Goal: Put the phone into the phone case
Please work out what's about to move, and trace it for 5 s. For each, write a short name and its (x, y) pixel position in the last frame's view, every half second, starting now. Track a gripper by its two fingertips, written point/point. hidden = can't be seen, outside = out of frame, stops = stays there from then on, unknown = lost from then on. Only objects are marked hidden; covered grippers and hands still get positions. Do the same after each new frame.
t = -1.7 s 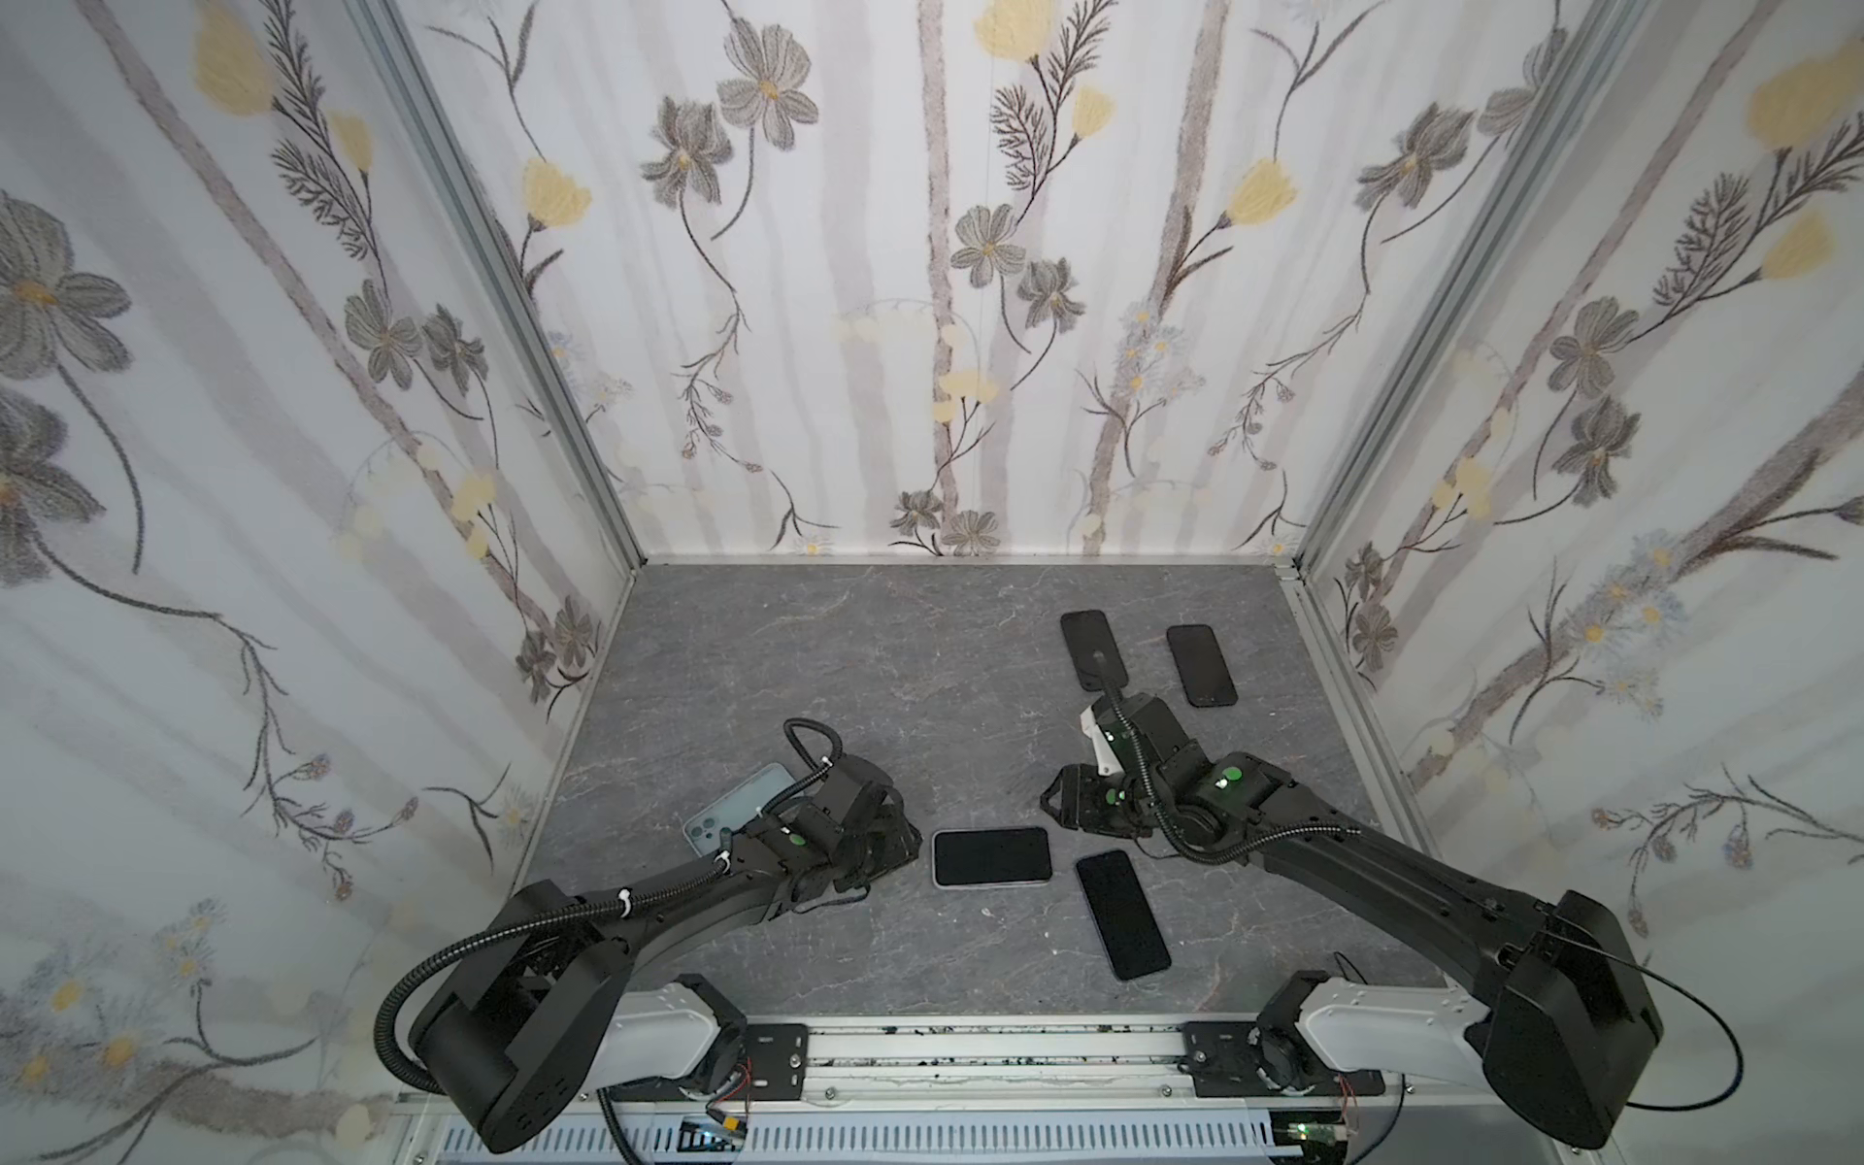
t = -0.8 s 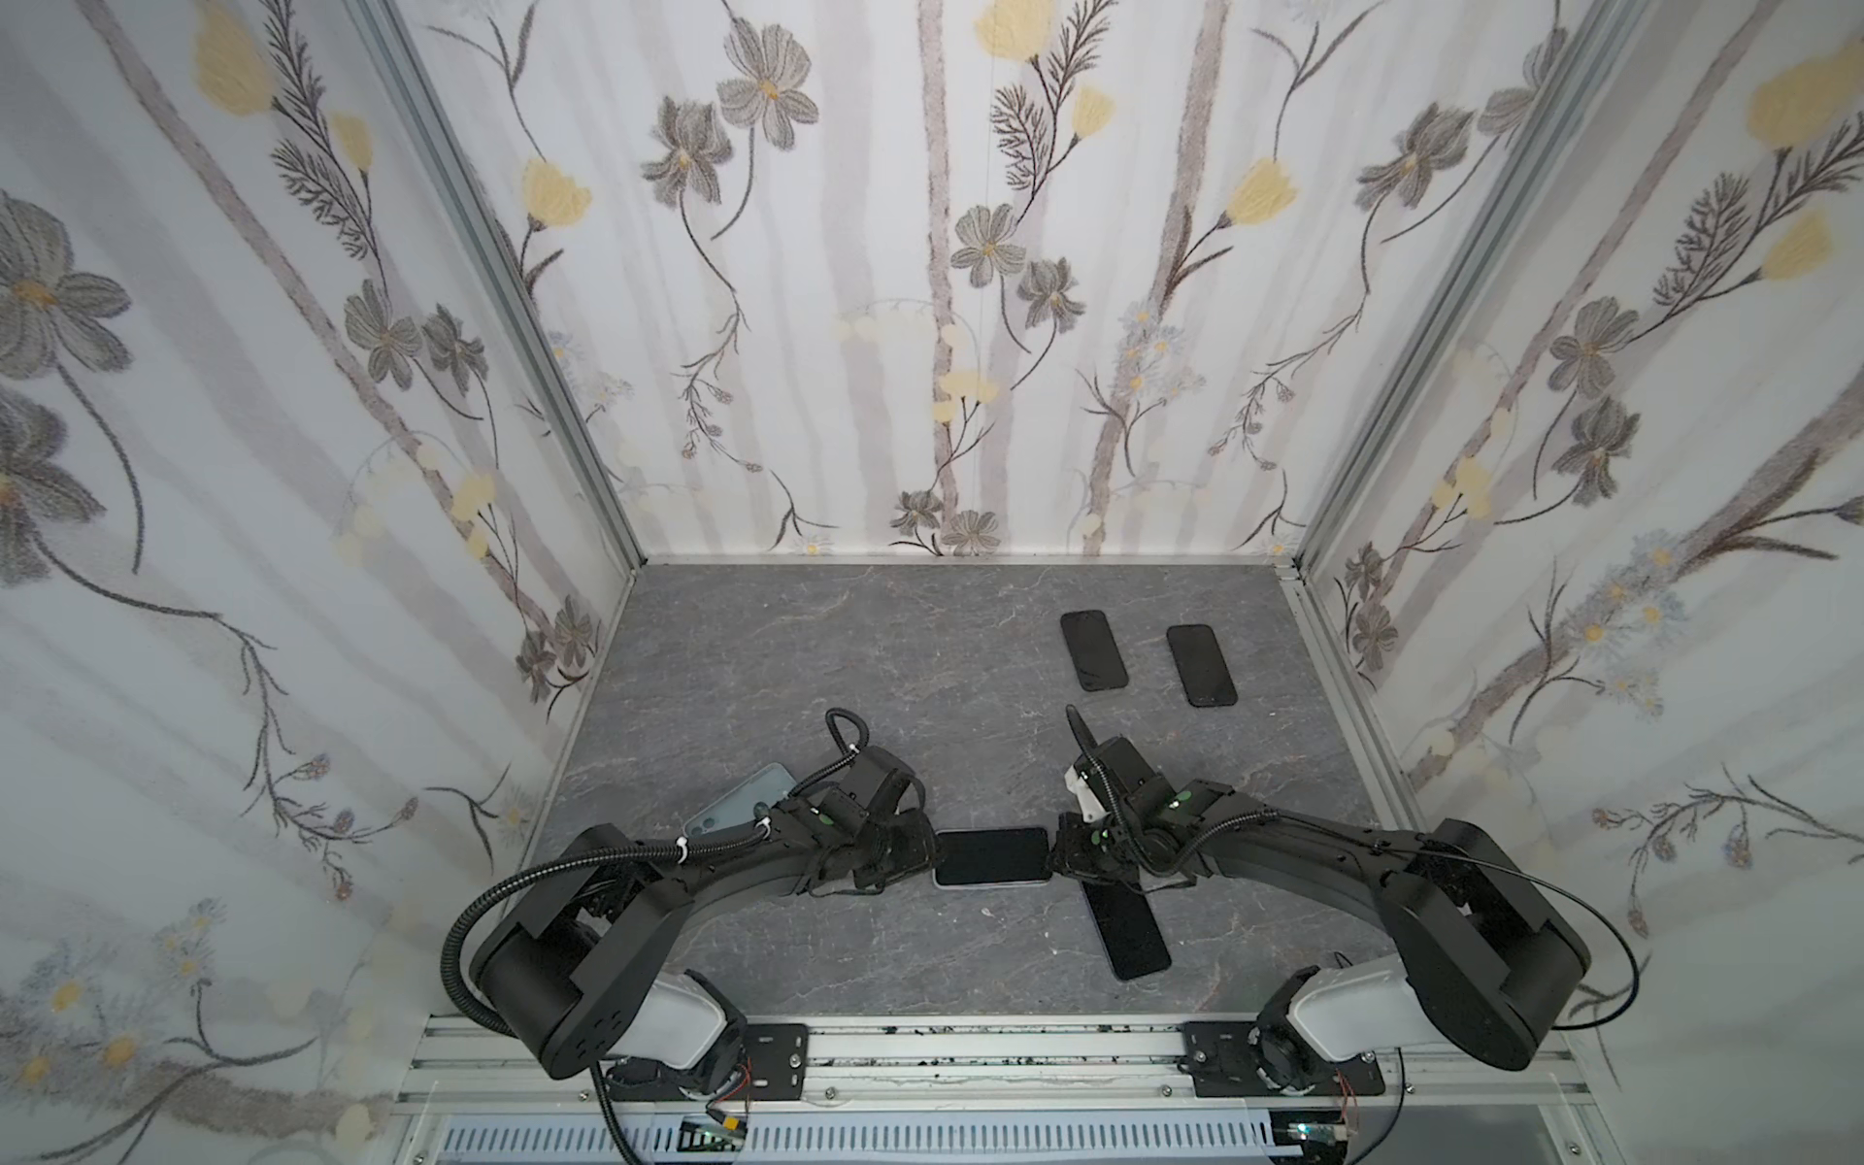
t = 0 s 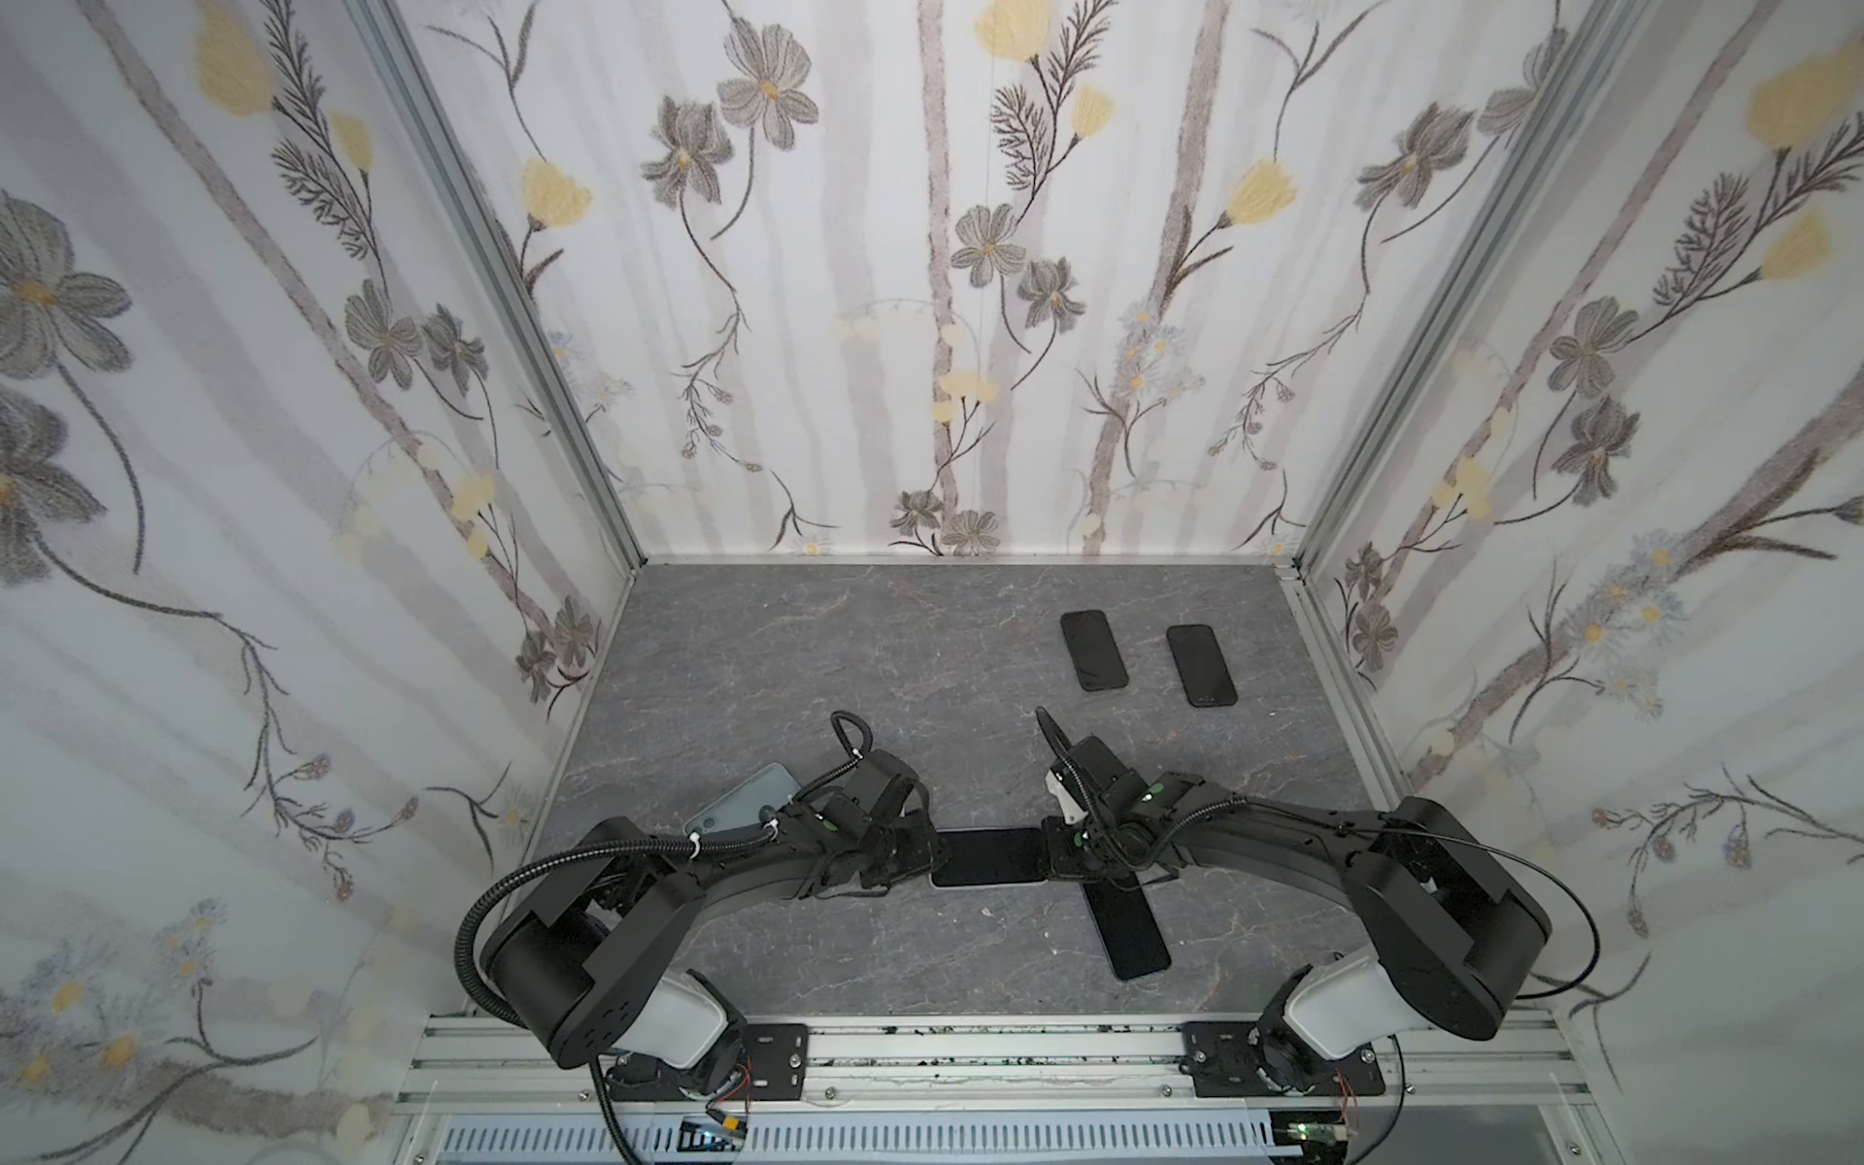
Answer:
left gripper: (938, 845)/(935, 859) (938, 845)/(935, 859) (938, 827)/(933, 842) (940, 822)/(934, 837) (939, 831)/(933, 845) (938, 833)/(932, 848) (940, 833)/(934, 848) (932, 815)/(922, 838) (910, 777)/(890, 820) (894, 765)/(865, 826) (887, 786)/(853, 859)
right gripper: (1043, 842)/(1046, 862) (1024, 838)/(1031, 858) (1029, 813)/(1036, 832) (1035, 807)/(1041, 822) (1034, 818)/(1040, 832) (1030, 825)/(1036, 839) (1018, 834)/(1025, 849) (1004, 838)/(1009, 857) (993, 827)/(990, 858) (994, 825)/(986, 871) (1007, 833)/(1001, 894)

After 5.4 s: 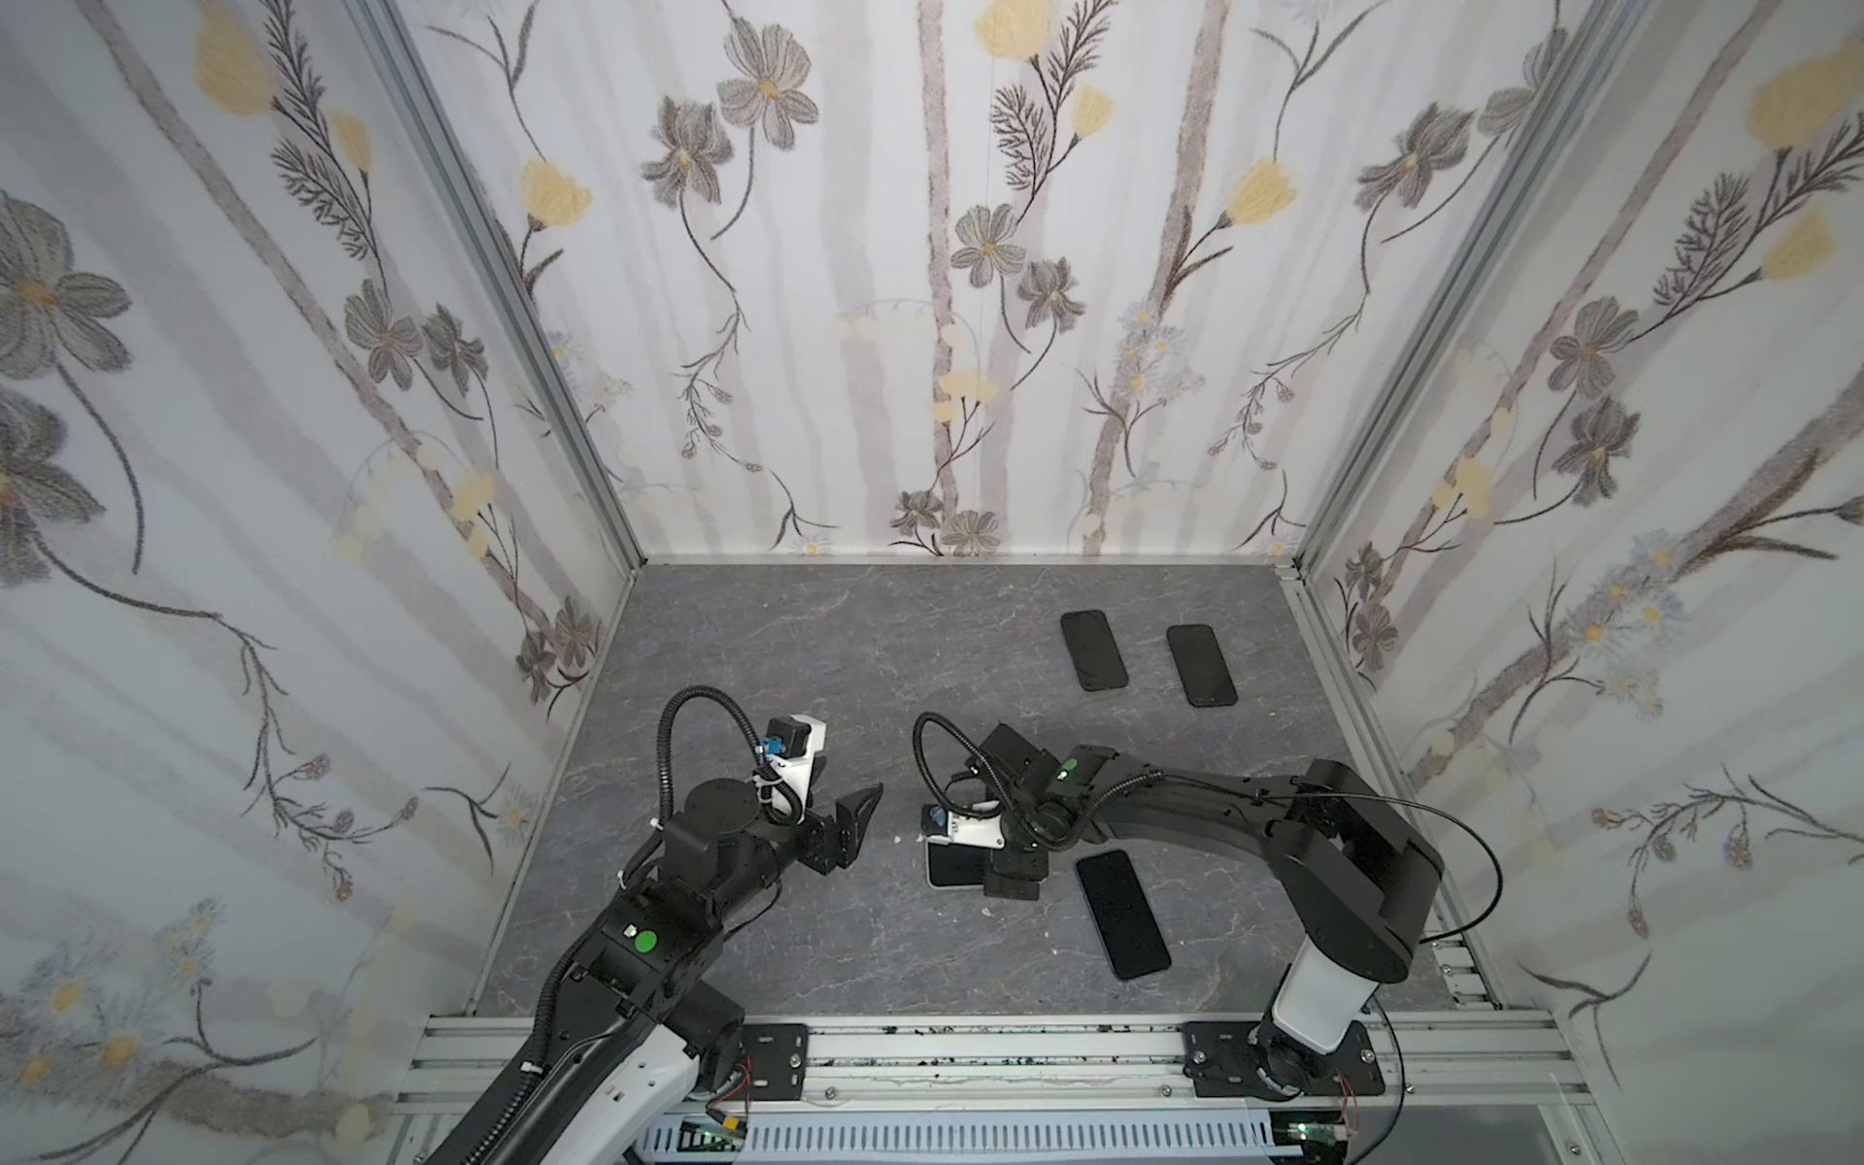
phone in white case: (987, 856) (990, 834) (994, 813) (995, 792) (989, 768) (1002, 693) (1015, 654) stops
left gripper: (882, 783)/(850, 859) (882, 783)/(850, 859) (882, 783)/(850, 859) (882, 783)/(850, 859) (881, 782)/(850, 858) (878, 779)/(849, 856) (877, 778)/(848, 856) (878, 774)/(849, 851) (904, 752)/(874, 821) (953, 736)/(921, 798) (1000, 727)/(965, 783)
right gripper: (1002, 833)/(996, 894) (1005, 811)/(998, 869) (1008, 789)/(1000, 844) (1010, 769)/(1001, 822) (1006, 746)/(992, 797) (1021, 677)/(991, 714) (1033, 644)/(994, 675) (1029, 605)/(993, 636) (1051, 608)/(1026, 650) (1082, 677)/(1073, 727) (1104, 748)/(1107, 802)

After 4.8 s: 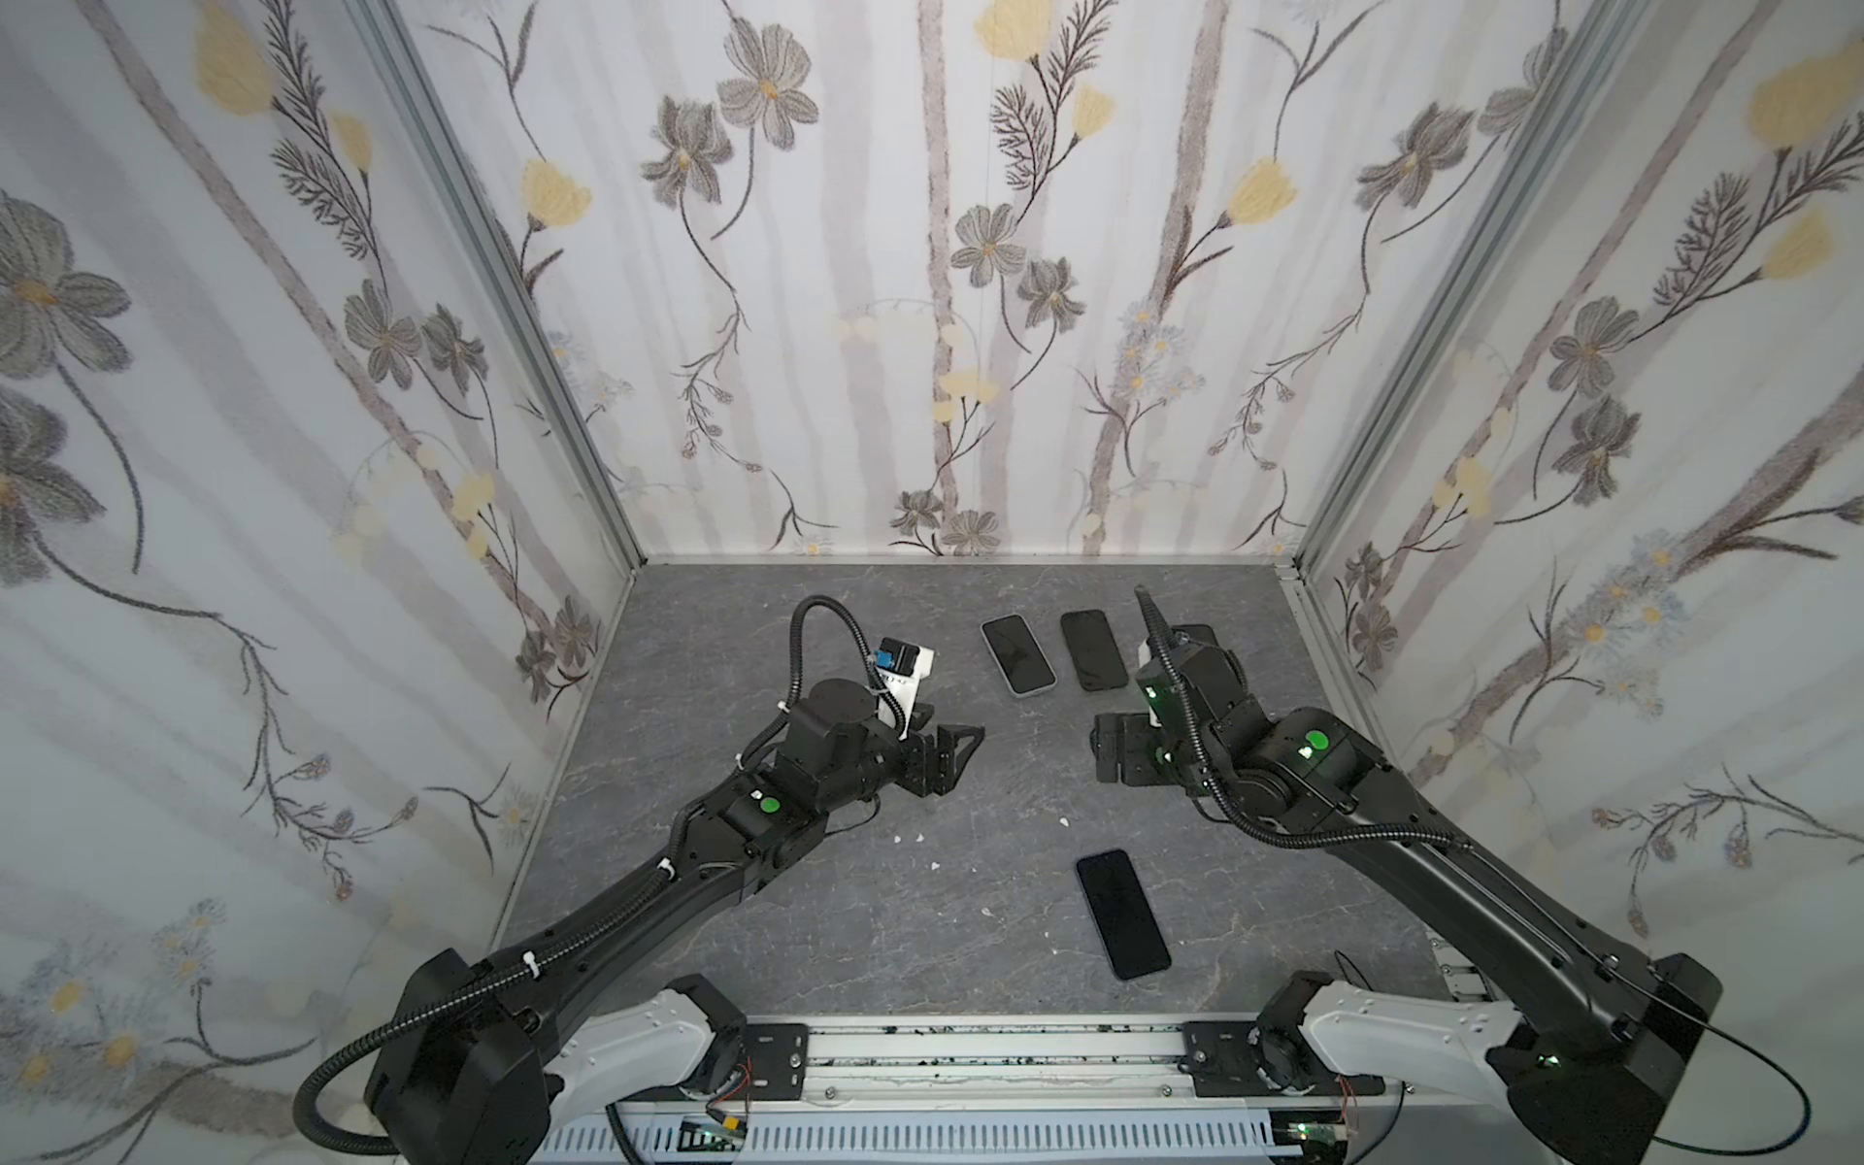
black phone: (1121, 912) (1121, 912) (1121, 912) (1121, 912) (1121, 912) (1113, 901) (1097, 850) (1068, 796) (1038, 764) (1003, 679) (980, 582)
left gripper: (984, 728)/(950, 786) (1022, 725)/(987, 778) (1037, 743)/(1016, 783) (1033, 759)/(1015, 794) (1029, 762)/(1012, 797) (1026, 757)/(1011, 792) (1044, 737)/(1034, 770) (1049, 753)/(1040, 778) (1019, 743)/(1012, 768) (979, 679)/(968, 699) (949, 594)/(945, 609)
right gripper: (1098, 722)/(1101, 775) (1113, 786)/(1115, 842) (1133, 880)/(1098, 917) (1147, 915)/(1103, 946) (1147, 924)/(1101, 953) (1139, 918)/(1094, 943) (1125, 883)/(1086, 904) (1092, 831)/(1056, 849) (1055, 800)/(1036, 831) (1014, 741)/(1041, 803) (1031, 633)/(1035, 653)

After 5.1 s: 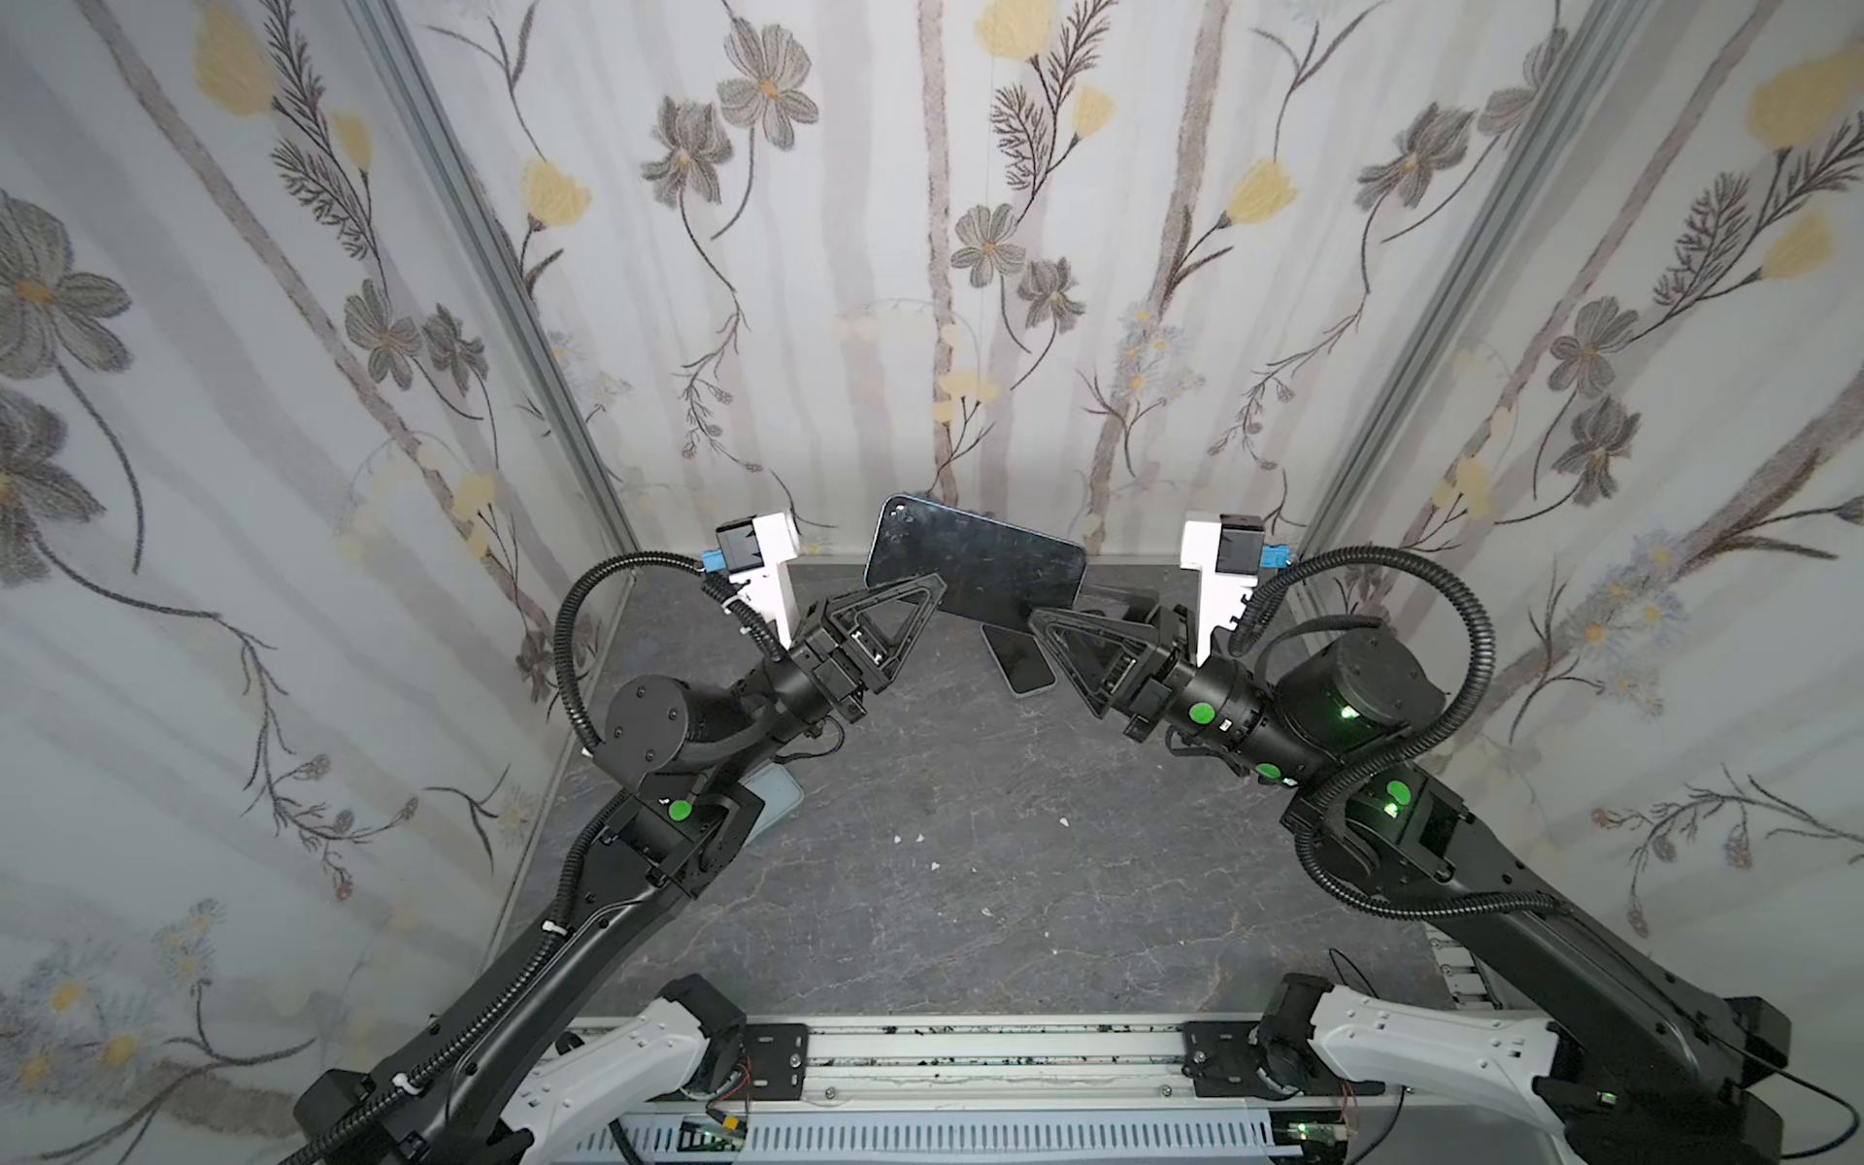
black phone: (976, 562) (989, 573) (1035, 564) (1057, 588) (1062, 602) (1067, 611) (1075, 623) (993, 705) (903, 788) stops
light blue phone case: (743, 810) (743, 810) (743, 810) (743, 810) hidden hidden (877, 798) stops
left gripper: (944, 577)/(941, 591) (889, 594)/(893, 607) (814, 636)/(830, 658) (786, 724)/(801, 754) (811, 735)/(822, 761) (863, 735)/(871, 764) (941, 765)/(939, 794) (884, 749)/(885, 775) (829, 748)/(830, 769) (838, 758)/(835, 777) (856, 761)/(852, 780)
right gripper: (1034, 612)/(1034, 623) (1028, 599)/(1027, 612) (1066, 590)/(1063, 606) (1086, 613)/(1083, 631) (1093, 628)/(1090, 644) (1099, 639)/(1096, 654) (1104, 651)/(1102, 665) (1014, 714)/(1012, 730) (918, 780)/(918, 798) (919, 786)/(919, 804) (937, 784)/(937, 801)

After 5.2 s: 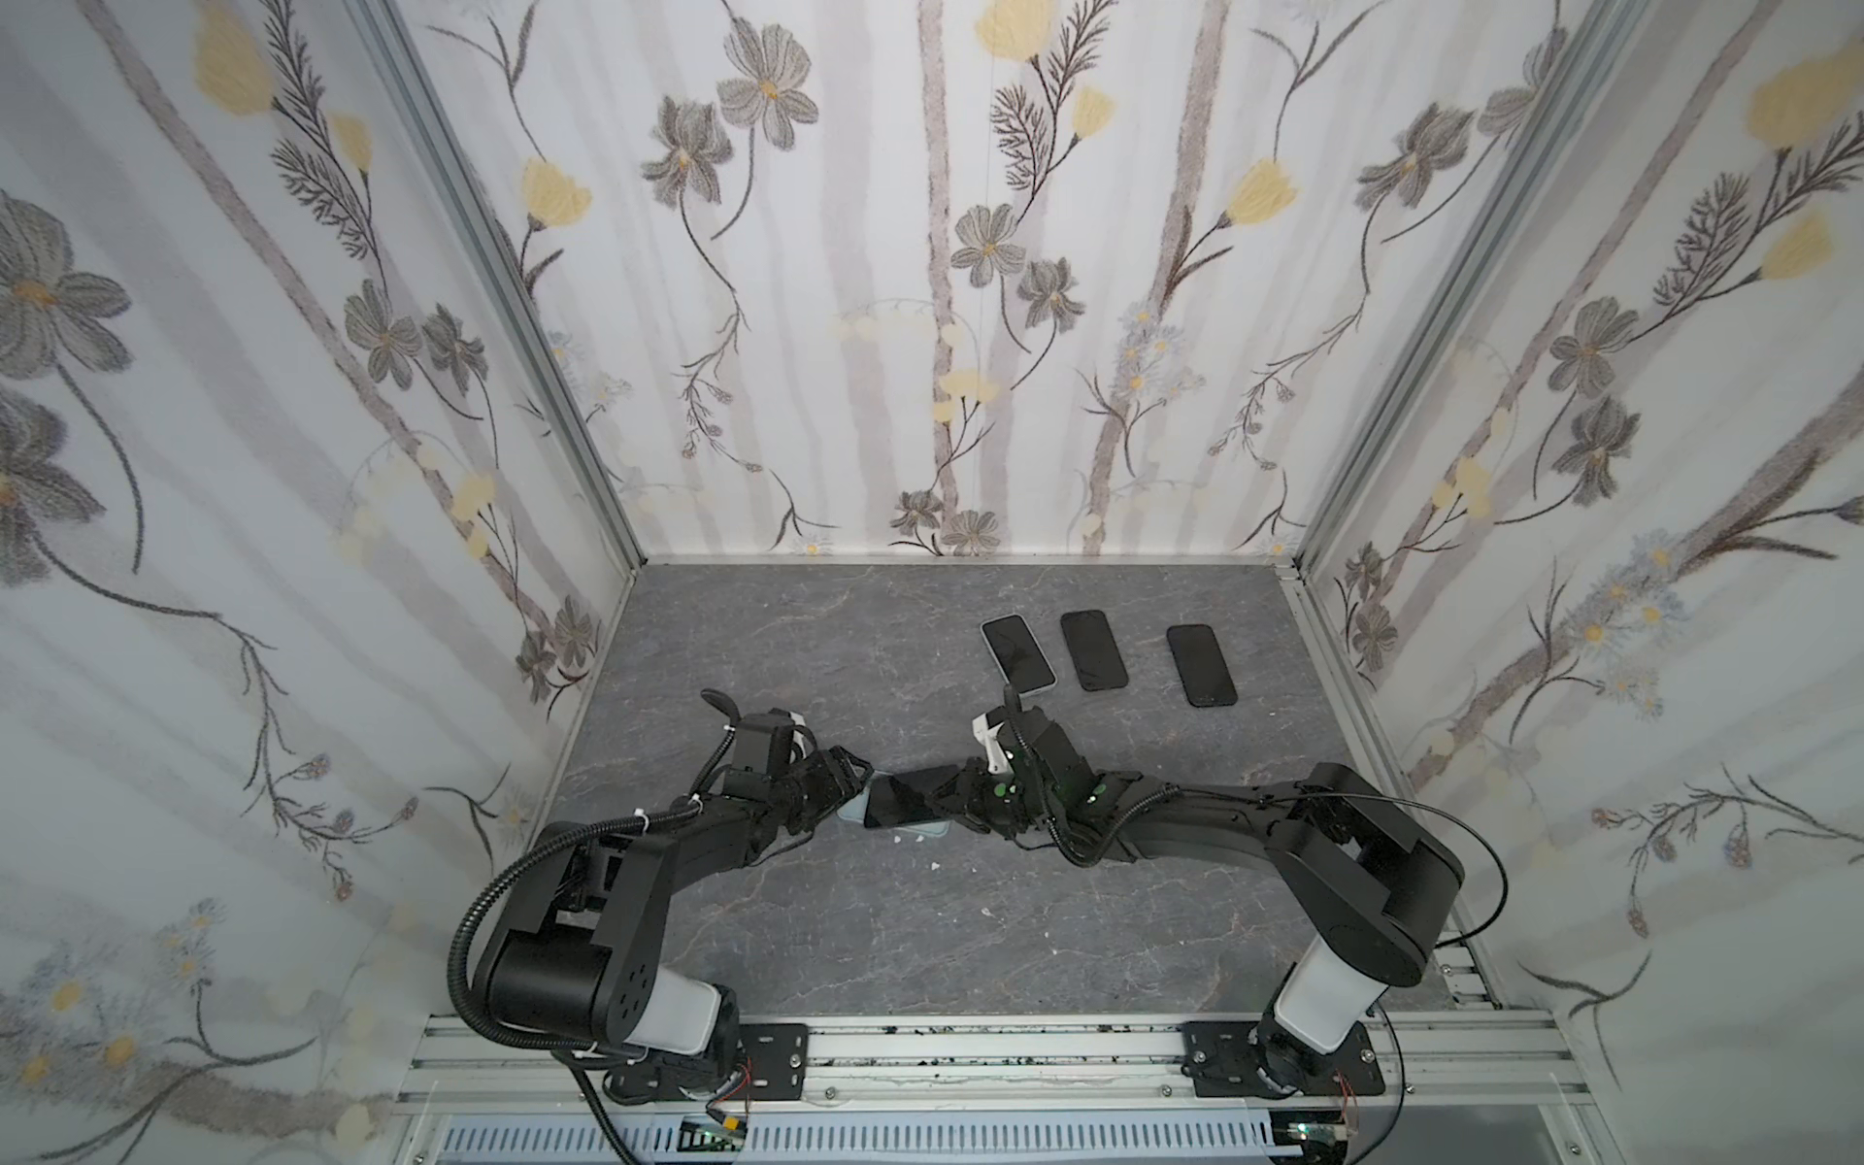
black phone: (917, 795) (919, 791) (923, 796) (923, 802) (912, 799) (908, 801) (919, 807) (928, 814) (939, 823) stops
light blue phone case: (891, 807) (895, 807) (901, 818) (904, 830) (903, 826) (906, 828) (910, 838) (913, 843) (909, 845) (919, 840) (925, 835)
left gripper: (868, 763)/(862, 783) (870, 767)/(862, 787) (872, 776)/(863, 796) (875, 779)/(866, 799) (877, 778)/(869, 799) (871, 783)/(865, 807) (865, 790)/(860, 817) (865, 797)/(864, 829) (883, 783)/(875, 807) (893, 793)/(884, 819) (887, 797)/(881, 826)
right gripper: (941, 786)/(941, 804) (943, 783)/(943, 800) (946, 787)/(946, 805) (947, 794)/(947, 811) (936, 791)/(936, 808) (934, 793)/(934, 811) (945, 801)/(945, 819) (955, 808)/(955, 826) (968, 817)/(968, 835) stops

